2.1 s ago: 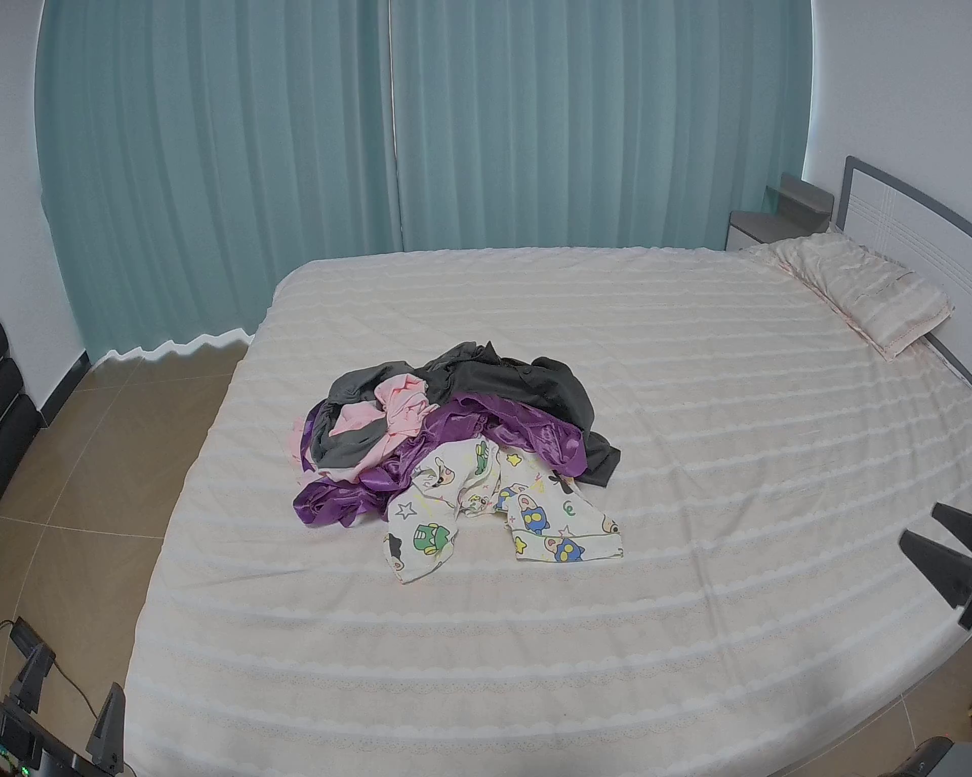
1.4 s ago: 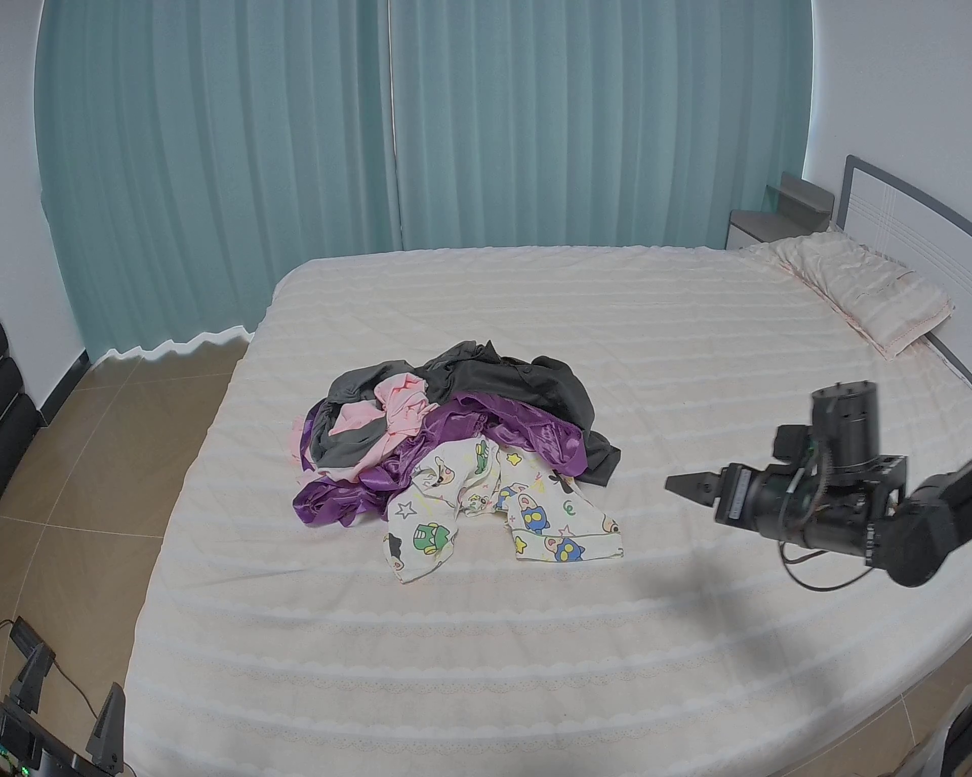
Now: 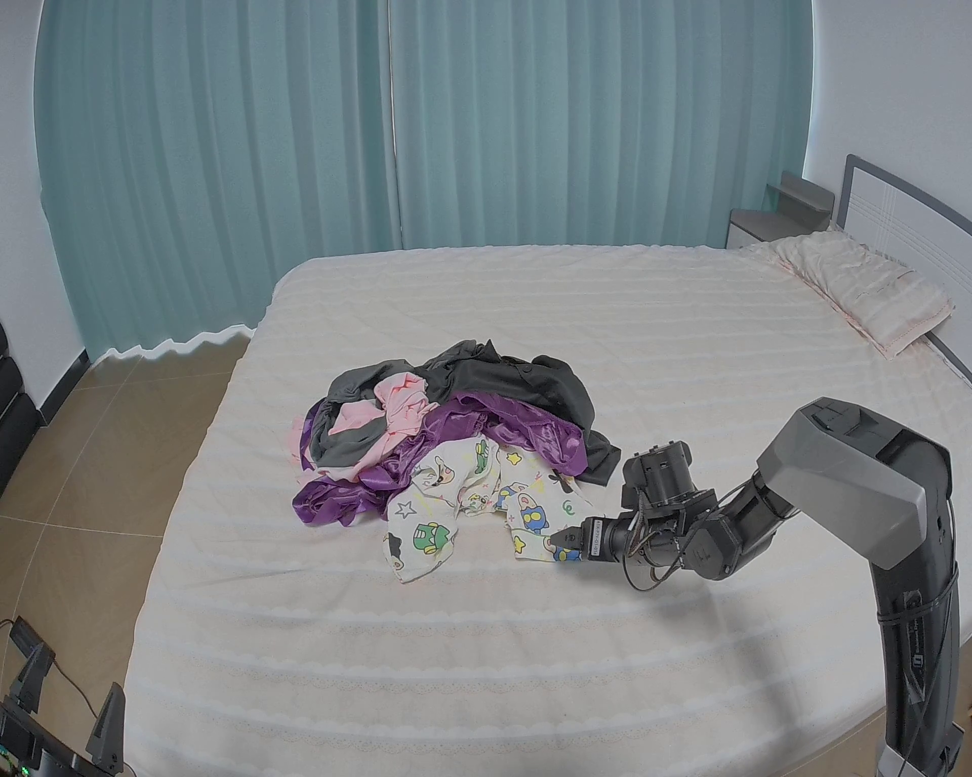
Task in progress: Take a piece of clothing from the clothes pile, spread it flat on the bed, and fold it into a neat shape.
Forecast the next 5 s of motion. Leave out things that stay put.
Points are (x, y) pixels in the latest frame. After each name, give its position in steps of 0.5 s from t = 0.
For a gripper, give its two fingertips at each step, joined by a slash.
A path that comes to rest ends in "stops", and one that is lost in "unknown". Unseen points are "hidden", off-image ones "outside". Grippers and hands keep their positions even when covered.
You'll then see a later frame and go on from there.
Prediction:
white cartoon-print pajama shirt: (494, 505) (494, 505) (494, 505) (495, 506) (498, 511) (502, 517) (504, 521) (504, 521) (504, 521) (507, 522) (517, 522)
robot's right gripper: (556, 537)/(615, 544) (563, 532)/(623, 537) (563, 539)/(622, 540) (602, 551)/(605, 551) (632, 581)/(635, 581) (642, 595)/(655, 592) (583, 574)/(645, 562) (579, 588)/(629, 577) (604, 581)/(607, 581) (609, 578)/(612, 578) (633, 572)/(635, 571)

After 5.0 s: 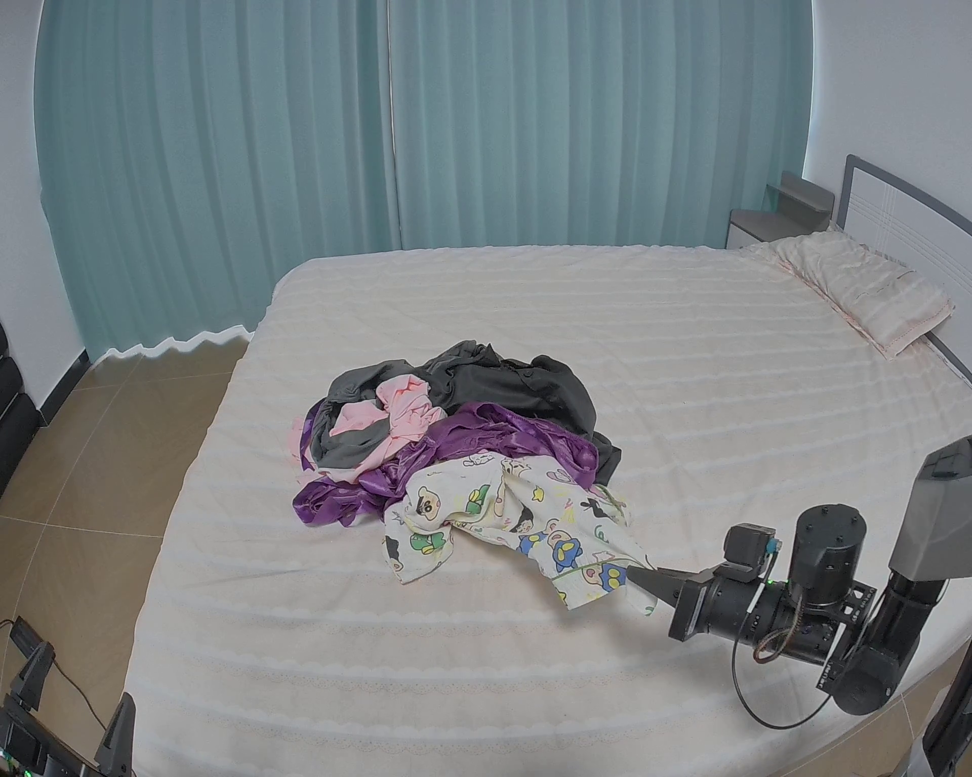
white cartoon-print pajama shirt: (516, 522) (537, 519) (569, 519) (586, 515) (605, 499) (611, 496) (600, 502) (601, 497) (598, 511) (595, 525) (584, 525)
robot's left gripper: (52, 646)/(127, 694) (17, 612)/(82, 663) (99, 555)/(159, 626) (298, 546)/(370, 603) (419, 568)/(503, 609) (434, 583)/(519, 623) (449, 582)/(535, 613) (461, 601)/(541, 629) (455, 614)/(529, 631) (452, 628)/(455, 629) (402, 592)/(406, 592)
robot's right gripper: (631, 570)/(634, 569) (664, 525)/(666, 524) (694, 433)/(695, 433) (711, 360)/(712, 361) (738, 217)/(738, 220) (701, 243)/(702, 245) (676, 251)/(677, 253) (675, 233)/(677, 236) (676, 225)/(677, 228) (699, 269)/(700, 272) (710, 308)/(712, 310)

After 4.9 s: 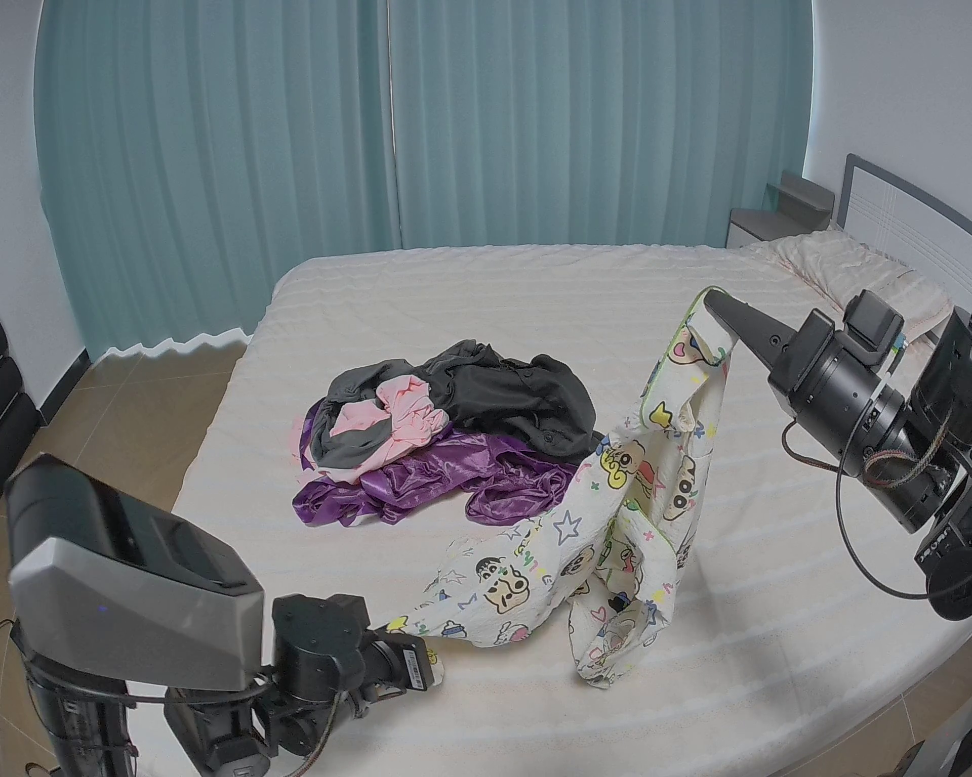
white cartoon-print pajama shirt: (592, 536) (559, 497) (528, 518) (517, 591) (524, 593) (524, 578) (523, 566) (518, 568) (508, 571) (494, 574) (489, 578)
purple satin garment: (453, 477) (453, 477) (453, 477) (453, 477) (454, 471) (458, 456) (452, 445) (405, 445) (352, 445) (296, 445) (251, 444)
robot's left gripper: (414, 618)/(418, 619) (339, 473)/(343, 472) (297, 397)/(301, 396) (346, 510)/(350, 509) (362, 521)/(366, 521) (366, 512)/(370, 511) (367, 507)/(371, 506) (368, 508)/(372, 507) (361, 498)/(364, 497) stops
robot's right gripper: (711, 298)/(713, 300) (683, 312)/(684, 315) (694, 305)/(695, 309) (648, 497)/(649, 498) (662, 477)/(663, 479) (679, 462)/(679, 464) (685, 452)/(686, 454) (690, 444)/(690, 446) (697, 436)/(698, 438) (706, 427)/(707, 429) (715, 419)/(715, 421)

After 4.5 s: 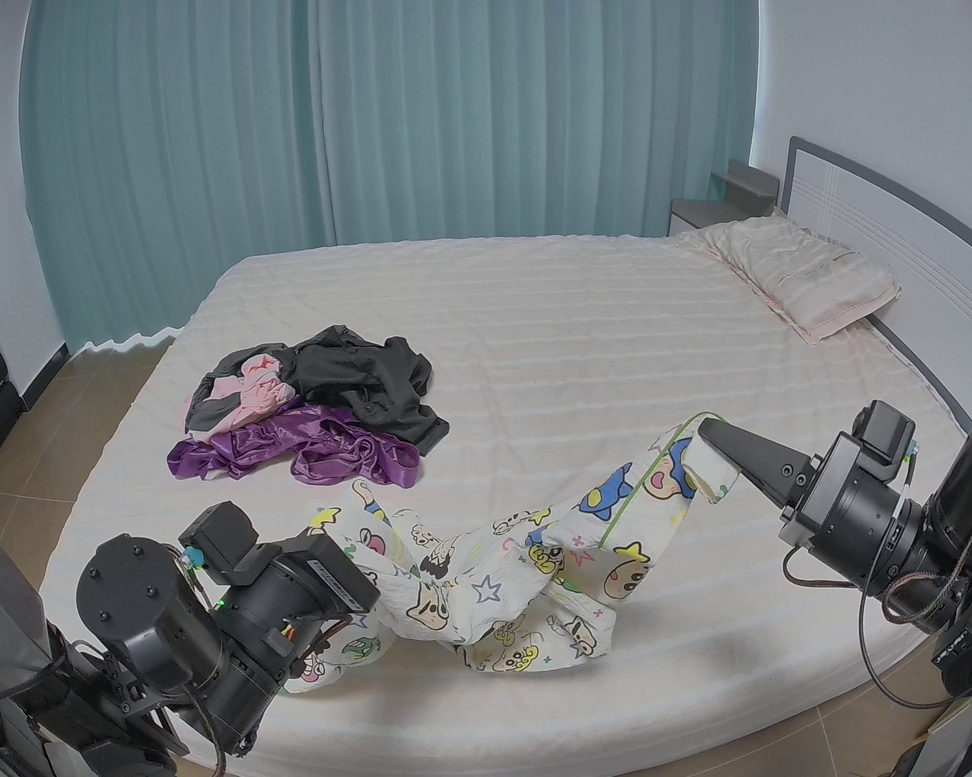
white cartoon-print pajama shirt: (494, 574) (489, 578) (484, 582) (480, 586) (479, 588) (488, 584) (510, 572) (533, 560) (556, 548) (560, 543) (550, 550)
purple satin garment: (296, 445) (251, 444) (205, 443) (165, 441) (145, 440) (141, 428) (152, 412) (153, 410) (154, 408) (152, 411) (139, 433)
robot's left gripper: (359, 496)/(363, 495) (356, 494)/(360, 493) (353, 491)/(357, 490) (352, 491)/(356, 490) (347, 485)/(351, 484) (334, 480)/(337, 480) (291, 456)/(295, 456) (216, 440)/(220, 440) (271, 467)/(275, 467) (285, 452)/(288, 451) (311, 406)/(314, 404)
robot's right gripper: (706, 427)/(707, 429) (715, 419)/(715, 421) (718, 415)/(719, 418) (699, 439)/(700, 441) (702, 441)/(703, 443) (735, 433)/(735, 435) (869, 421)/(865, 421) outside (840, 292)/(838, 294) (751, 270)/(751, 272) (734, 265)/(735, 267)

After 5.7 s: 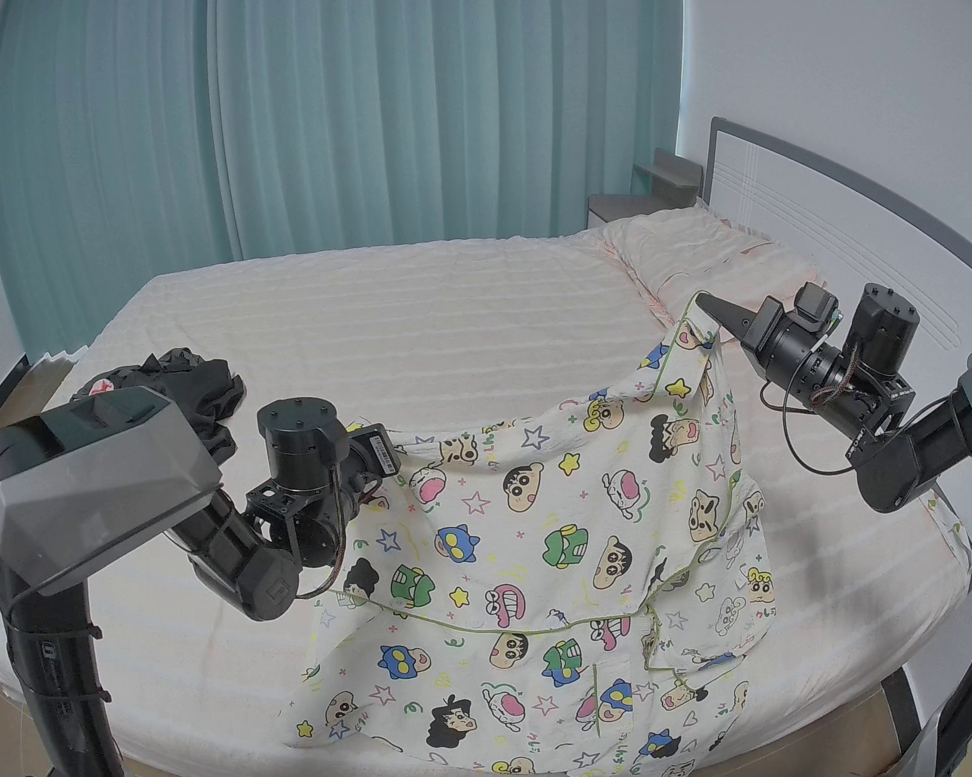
white cartoon-print pajama shirt: (547, 571) (541, 598) (538, 610) (533, 611) stops
robot's left gripper: (358, 426)/(361, 425) (376, 466)/(379, 465) (380, 485)/(383, 485) (345, 483)/(403, 466) (327, 486)/(387, 470) (320, 452)/(380, 433) (300, 436)/(358, 412) (290, 480)/(343, 442) (295, 543)/(341, 486) (312, 559)/(355, 497) (318, 572)/(363, 512)
robot's right gripper: (701, 300)/(702, 302) (676, 346)/(677, 347) (653, 375)/(655, 376) (641, 357)/(677, 393) (659, 393)/(696, 429) (669, 422)/(708, 453) (682, 459)/(723, 482) (701, 522)/(741, 532) (699, 579)/(742, 572) (697, 608)/(720, 600) (728, 590)/(731, 589)

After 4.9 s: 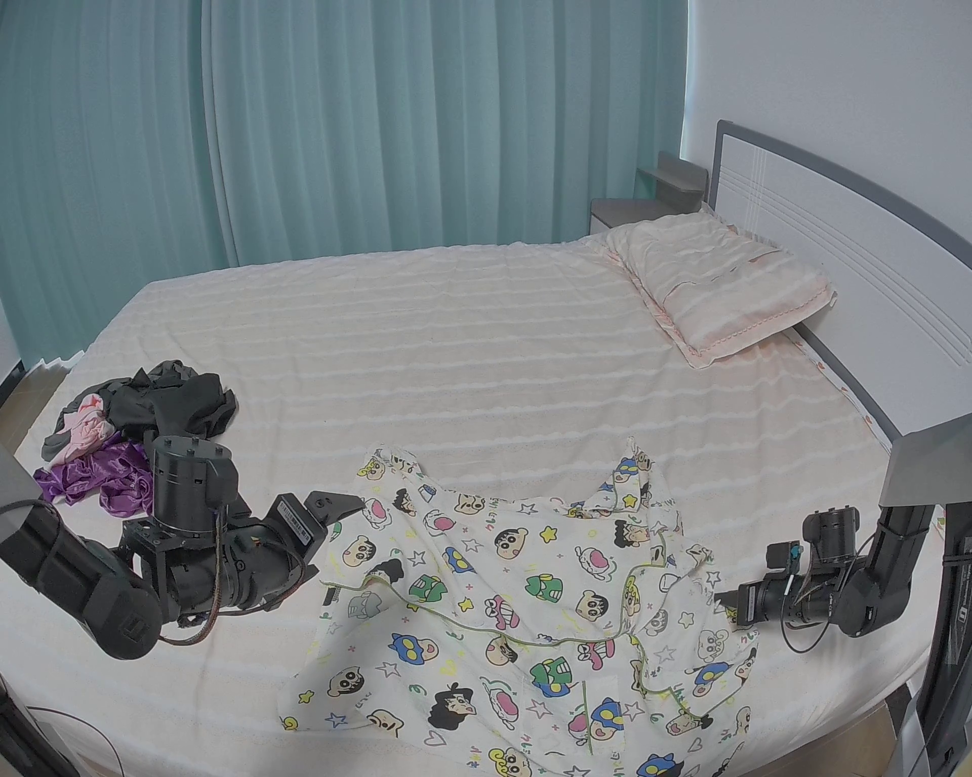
white cartoon-print pajama shirt: (525, 618) (543, 614) (554, 611) (561, 606) (563, 585) (564, 558) (567, 546) (569, 543) (571, 540) stops
purple satin garment: (111, 478) (111, 478) (111, 478) (111, 478) (119, 466) (128, 451) (133, 443) stops
robot's left gripper: (315, 567)/(359, 506) (329, 588)/(377, 532) (330, 610)/(381, 557) (330, 631)/(385, 584) (340, 652)/(400, 610) (344, 670)/(407, 632) (329, 677)/(395, 644) (343, 636)/(376, 615) (347, 593)/(349, 591) (342, 587)/(344, 585) (341, 586)/(343, 584)
robot's right gripper: (717, 597)/(719, 596) (766, 565)/(768, 565) (791, 542)/(793, 543) (797, 528)/(804, 529) (782, 532)/(824, 539) (779, 555)/(821, 559) (762, 587)/(804, 589) (743, 614)/(784, 616) (712, 633)/(758, 630) (725, 616)/(733, 615) (741, 558)/(743, 558)

